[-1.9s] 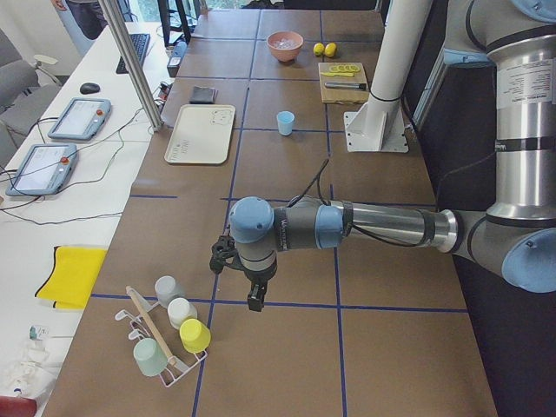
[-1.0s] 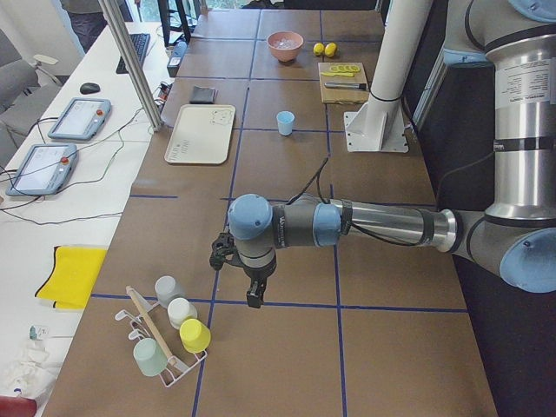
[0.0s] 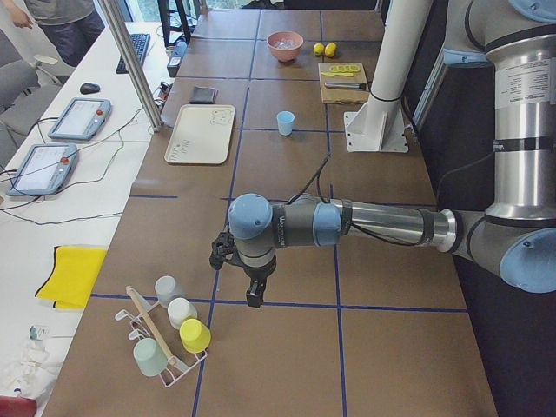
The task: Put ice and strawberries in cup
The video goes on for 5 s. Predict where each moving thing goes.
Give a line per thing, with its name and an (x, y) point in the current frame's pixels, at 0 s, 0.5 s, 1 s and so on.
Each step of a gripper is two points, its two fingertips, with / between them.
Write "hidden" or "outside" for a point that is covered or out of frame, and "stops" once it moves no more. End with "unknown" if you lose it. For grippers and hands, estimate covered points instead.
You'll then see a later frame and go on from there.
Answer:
clear ice cube: (284, 46) (284, 46) (284, 46) (284, 46) (284, 46) (284, 46) (284, 46) (282, 45) (275, 43) (269, 41) (268, 51)
robot's right gripper: outside (278, 14)/(271, 7) (282, 31)/(274, 24) (283, 40)/(276, 33) (285, 45)/(279, 39) (286, 46)/(281, 41) (286, 47)/(282, 42) (285, 46)/(283, 44) (282, 41)/(281, 39) (271, 35)/(269, 33) (270, 56)/(269, 55)

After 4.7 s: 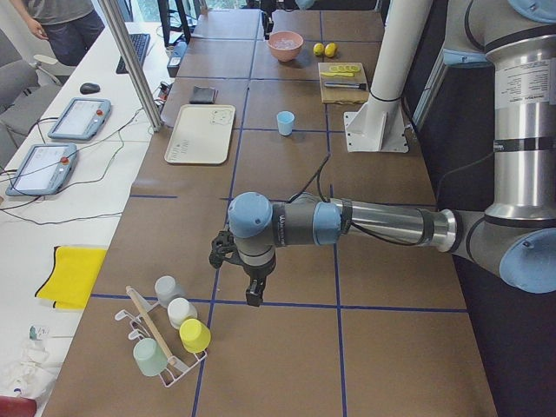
clear ice cube: (267, 40) (268, 59) (270, 77) (272, 96) (275, 103) (279, 110) (281, 116) hidden hidden hidden hidden
robot's right gripper: (268, 40)/(267, 39) (272, 67)/(272, 65) (274, 83)/(274, 81) (272, 96)/(272, 94) (272, 110)/(272, 107) (277, 113)/(277, 110) (284, 115)/(283, 112) (291, 112)/(290, 109) (292, 114)/(291, 105) (290, 112)/(289, 100) (278, 94)/(276, 82)

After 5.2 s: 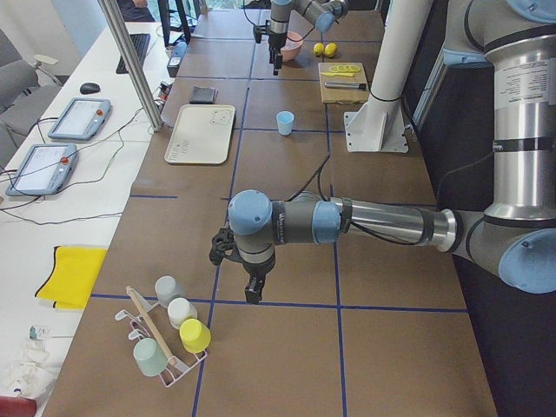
clear ice cube: hidden hidden (284, 43) (284, 43) (284, 43) (284, 43) (284, 43) (284, 42) (283, 41) (279, 44) (273, 49)
robot's right gripper: (276, 76)/(272, 65) (274, 48)/(269, 38) (283, 33)/(279, 25) (283, 35)/(281, 27) (282, 42)/(282, 35) (285, 43)/(284, 37) (286, 43)/(285, 37) (286, 43)/(285, 39) (285, 42)/(284, 40) (278, 36)/(278, 34) (270, 38)/(269, 36)

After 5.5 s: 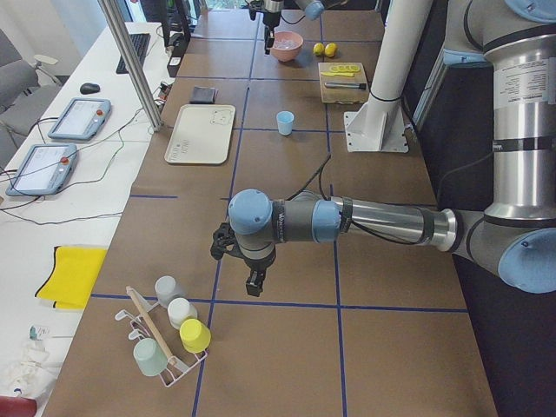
clear ice cube: (267, 55) (274, 76) (281, 98) hidden hidden hidden hidden hidden hidden hidden hidden
robot's right gripper: (268, 56)/(267, 53) (275, 82)/(275, 79) (283, 102)/(283, 99) (284, 112)/(283, 108) (284, 114)/(284, 105) (282, 106)/(281, 94) (274, 71)/(270, 60) (274, 47)/(269, 38) (284, 39)/(279, 31) (288, 39)/(285, 31) (288, 41)/(286, 33)

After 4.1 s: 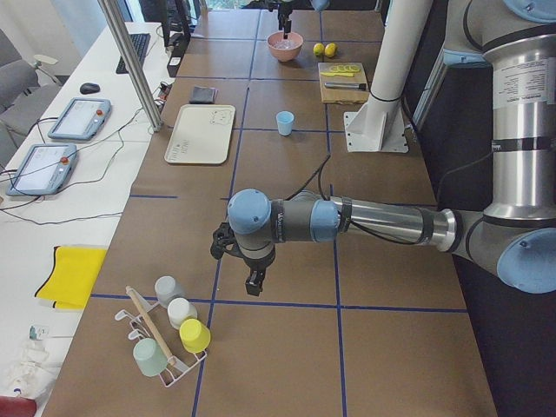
clear ice cube: (289, 45) (289, 45) (289, 45) (289, 45) (289, 45) (289, 45) (289, 45) (290, 45) (291, 44) (284, 45) (275, 46)
robot's right gripper: (286, 39)/(282, 31) (288, 40)/(286, 31) (288, 41)/(286, 33) (289, 42)/(287, 35) (289, 43)/(287, 36) (290, 44)/(288, 38) (290, 45)/(289, 40) (292, 45)/(290, 40) (292, 44)/(291, 42) (291, 42)/(290, 40) (277, 44)/(276, 42)

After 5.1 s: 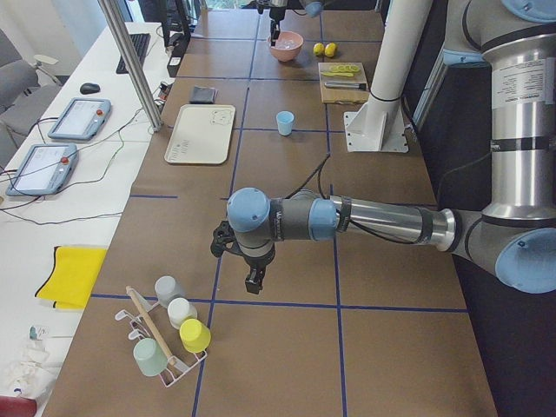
clear ice cube: (273, 46) (274, 71) (275, 96) (278, 110) (283, 113) (288, 116) hidden hidden hidden hidden hidden
robot's left gripper: (259, 287)/(269, 257) (259, 287)/(269, 257) (258, 283)/(269, 254) (259, 284)/(269, 254) (259, 285)/(269, 255) (259, 285)/(269, 255) (255, 280)/(266, 251) (244, 274)/(259, 247) (239, 269)/(255, 242) (231, 262)/(248, 236) (249, 238)/(258, 213)
robot's right gripper: (274, 47)/(273, 45) (270, 74)/(269, 72) (273, 100)/(273, 98) (280, 113)/(280, 110) (286, 116)/(286, 112) (288, 115)/(288, 104) (270, 86)/(270, 76) (252, 44)/(248, 35) (262, 14)/(256, 7) (281, 7)/(277, 1) (283, 6)/(280, 0)

